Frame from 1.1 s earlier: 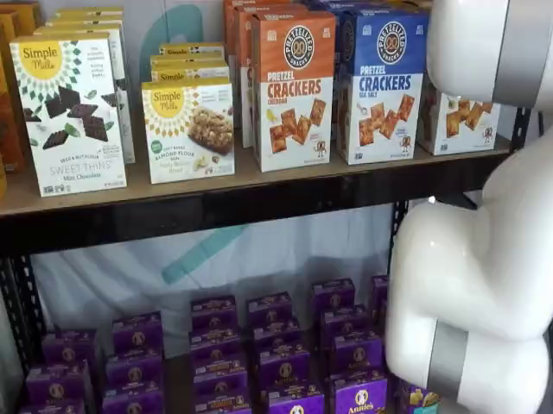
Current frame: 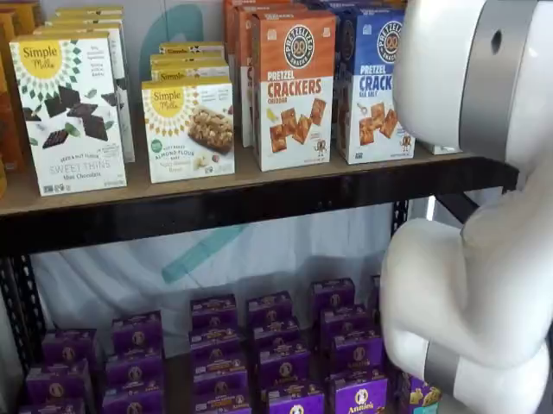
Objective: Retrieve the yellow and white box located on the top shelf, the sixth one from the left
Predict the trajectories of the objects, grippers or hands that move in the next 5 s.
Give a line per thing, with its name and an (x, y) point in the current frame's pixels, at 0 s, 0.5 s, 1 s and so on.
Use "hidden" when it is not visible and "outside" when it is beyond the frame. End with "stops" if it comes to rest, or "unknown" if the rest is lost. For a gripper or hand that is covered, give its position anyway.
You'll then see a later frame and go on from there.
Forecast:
yellow and white pretzel crackers box: (463, 79) (463, 79) (463, 79) (463, 79) (464, 79) (465, 79) (466, 79) (466, 79) (469, 80) (472, 80) (479, 85)

